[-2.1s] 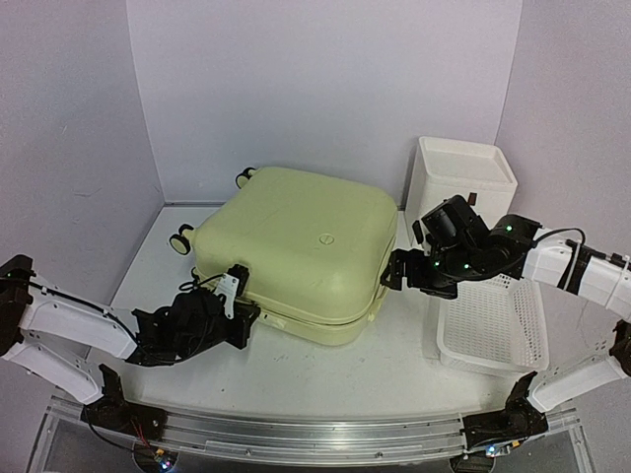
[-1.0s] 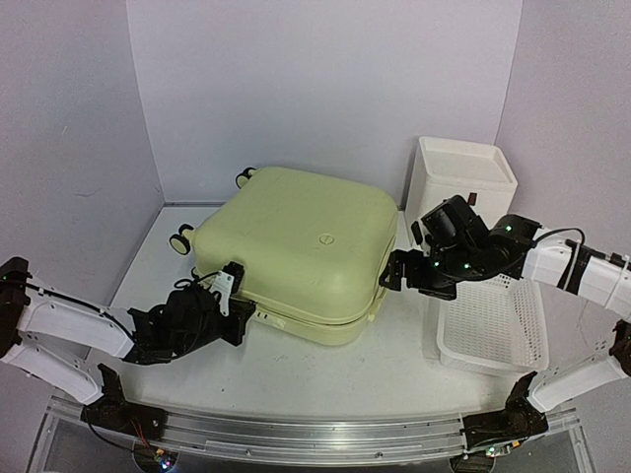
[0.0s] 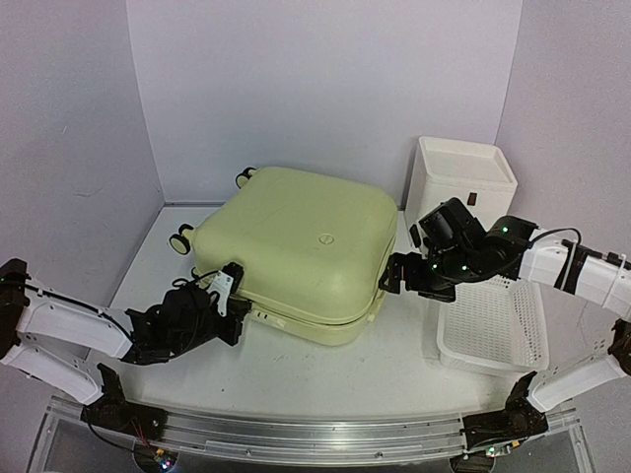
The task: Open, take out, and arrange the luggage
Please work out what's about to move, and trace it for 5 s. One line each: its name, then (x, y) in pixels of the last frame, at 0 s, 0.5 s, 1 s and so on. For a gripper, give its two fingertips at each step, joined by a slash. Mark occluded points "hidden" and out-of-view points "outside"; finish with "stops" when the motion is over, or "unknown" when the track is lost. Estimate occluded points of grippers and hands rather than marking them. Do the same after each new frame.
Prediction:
robot's left gripper: (247, 304)/(247, 304) (240, 304)/(240, 304) (232, 303)/(232, 303) (222, 300)/(222, 300) (223, 297)/(223, 297) (226, 309)/(226, 309) (213, 305)/(226, 311) (217, 305)/(231, 312) (224, 304)/(232, 309) (227, 304)/(231, 307) (225, 305)/(226, 305)
robot's right gripper: (380, 284)/(419, 292) (406, 281)/(431, 292) (390, 288)/(412, 298) (385, 293)/(403, 302) (385, 291)/(395, 297) (373, 282)/(397, 292) (372, 288)/(396, 296) (372, 286)/(395, 294) stops

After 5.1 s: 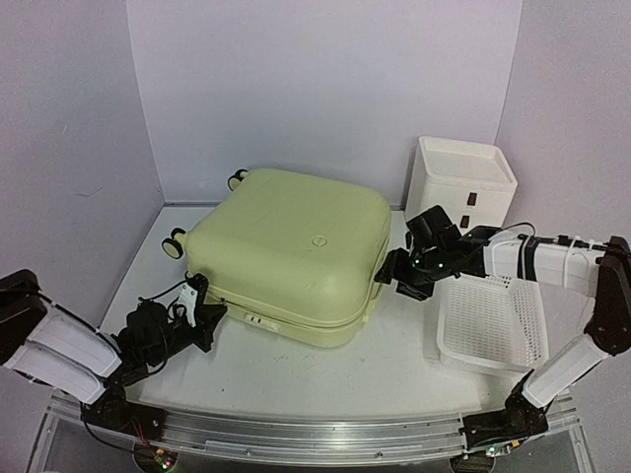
pale green suitcase: (287, 255) (284, 258) (281, 260) (282, 259) (289, 255) (296, 251) (300, 250) (303, 245) stops
robot's left gripper: (223, 306)/(223, 306) (216, 313)/(216, 313) (209, 316)/(209, 316) (217, 305)/(217, 305) (219, 293)/(219, 293) (204, 286)/(204, 286) (201, 279)/(201, 279) (203, 266)/(203, 266) (205, 252)/(205, 252) (214, 241)/(214, 241) (212, 242)/(212, 242)
robot's right gripper: (377, 278)/(398, 289) (376, 282)/(396, 292) (371, 279)/(386, 289) (368, 290)/(377, 296) (377, 287)/(380, 290) (388, 284)/(392, 287) (391, 284)/(395, 286) (392, 280)/(396, 281) (392, 273)/(396, 274) (392, 268)/(396, 269) (414, 238)/(441, 243)

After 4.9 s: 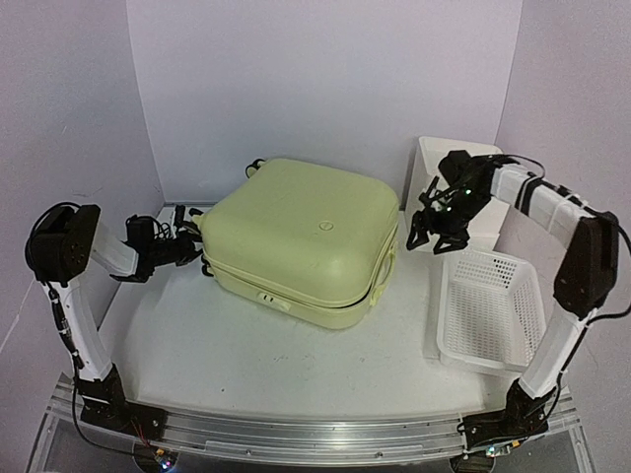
pale green suitcase: (300, 241) (301, 243) (325, 253) (324, 259) (321, 260) (320, 260) (321, 262) (324, 266) (325, 269) (328, 267) (332, 266)
robot's left gripper: (212, 242)/(212, 242) (217, 255)/(217, 255) (239, 293)/(239, 293) (237, 310)/(237, 310) (239, 318)/(239, 318) (236, 317)/(236, 317) (236, 310)/(236, 310) (227, 288)/(227, 288) (216, 268)/(216, 268) (225, 250)/(225, 250) (232, 243)/(232, 243)
robot's right gripper: (408, 248)/(434, 252) (360, 248)/(388, 236) (277, 301)/(284, 266) (249, 315)/(244, 279) (241, 329)/(231, 282) (235, 321)/(228, 292) (238, 322)/(232, 298) (265, 343)/(255, 320) (281, 347)/(268, 325) (287, 344)/(274, 323) (290, 337)/(277, 316)

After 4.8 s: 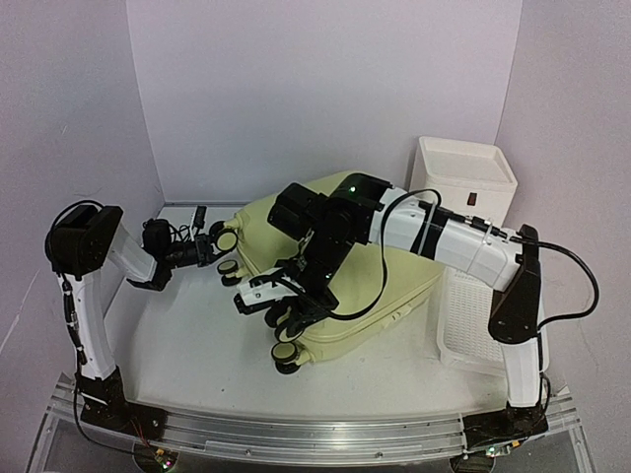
pale green suitcase: (331, 264) (333, 267) (336, 265) (336, 266) (336, 266) (336, 266) (336, 266) (336, 266) (335, 264) (333, 256) (308, 244)
robot's left gripper: (232, 244)/(232, 244) (223, 252)/(223, 251) (232, 241)/(232, 241) (177, 238)/(192, 223) (227, 273)/(236, 279) (280, 331)/(301, 361) (302, 323)/(317, 341) (304, 324)/(318, 339) (289, 300)/(305, 315) (264, 216)/(285, 231) (219, 164)/(244, 176)
robot's right gripper: (289, 337)/(276, 315) (303, 345)/(288, 325) (299, 339)/(285, 318) (296, 347)/(285, 312) (359, 318)/(377, 274) (395, 317)/(425, 283) (398, 319)/(430, 287) (433, 297)/(474, 276) (427, 293)/(466, 291) (425, 256)/(461, 270) (387, 291)/(427, 304)

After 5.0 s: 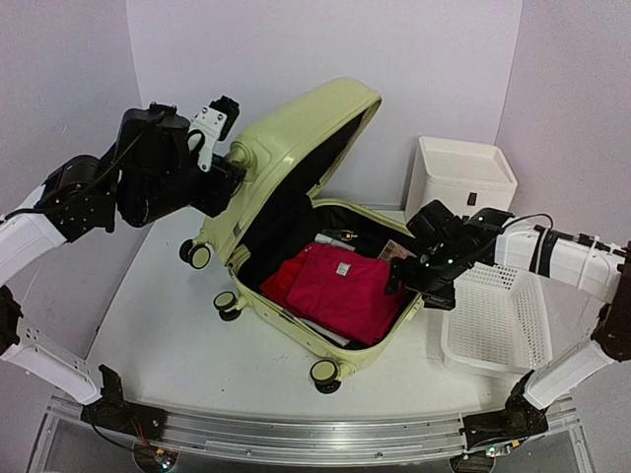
pale green suitcase: (306, 242) (262, 241) (218, 239) (177, 240) (166, 241) (152, 242) (144, 242) stops
folded crimson shirt: (345, 293) (306, 287) (266, 282) (228, 279) (222, 279) stops
robot's left gripper: (216, 162)/(240, 174) (147, 156)/(171, 165) (90, 166)/(113, 177) (61, 167)/(84, 179) (44, 174)/(67, 186) outside/(25, 175) outside/(31, 144) (145, 161)/(177, 169) (198, 231)/(228, 242) (201, 262)/(231, 272) (182, 269)/(210, 277)
robot's right gripper: (386, 291)/(425, 304) (374, 308)/(404, 311) (340, 302)/(354, 302) (270, 300)/(281, 302) (268, 299)/(279, 301) (265, 299)/(277, 301) (265, 299)/(277, 301) (258, 306)/(285, 308) (341, 291)/(384, 274) (448, 284)/(490, 285) (442, 298)/(452, 298)

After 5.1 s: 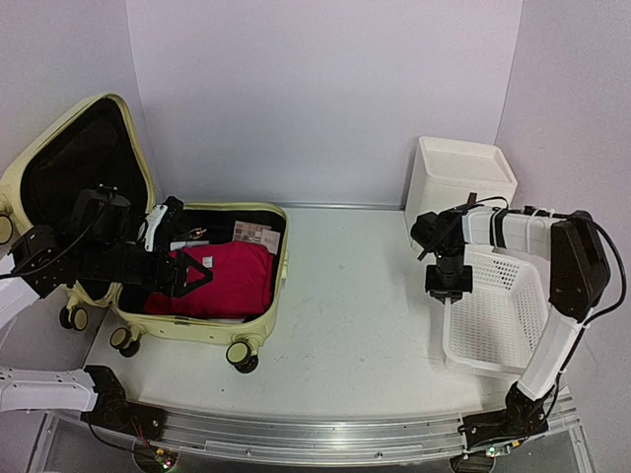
white perforated basket: (496, 313) (495, 312) (424, 301) (389, 298) (364, 297) stops
robot's left gripper: (182, 268)/(211, 277) (188, 267)/(220, 277) (185, 260)/(217, 269) (183, 264)/(215, 273) (198, 278)/(232, 285) (233, 275)/(260, 277) (256, 284)/(274, 285) (254, 289)/(270, 291) (261, 289)/(262, 290) (255, 278)/(255, 278) (247, 268)/(248, 268)
robot's right gripper: (445, 301)/(451, 301) (448, 300)/(453, 300) (404, 337)/(404, 333) (372, 343)/(371, 338) (370, 364)/(369, 333) (399, 307)/(432, 275) (416, 307)/(453, 285) (413, 306)/(450, 287) (394, 278)/(436, 268) (314, 238)/(352, 255) (260, 238)/(285, 259)

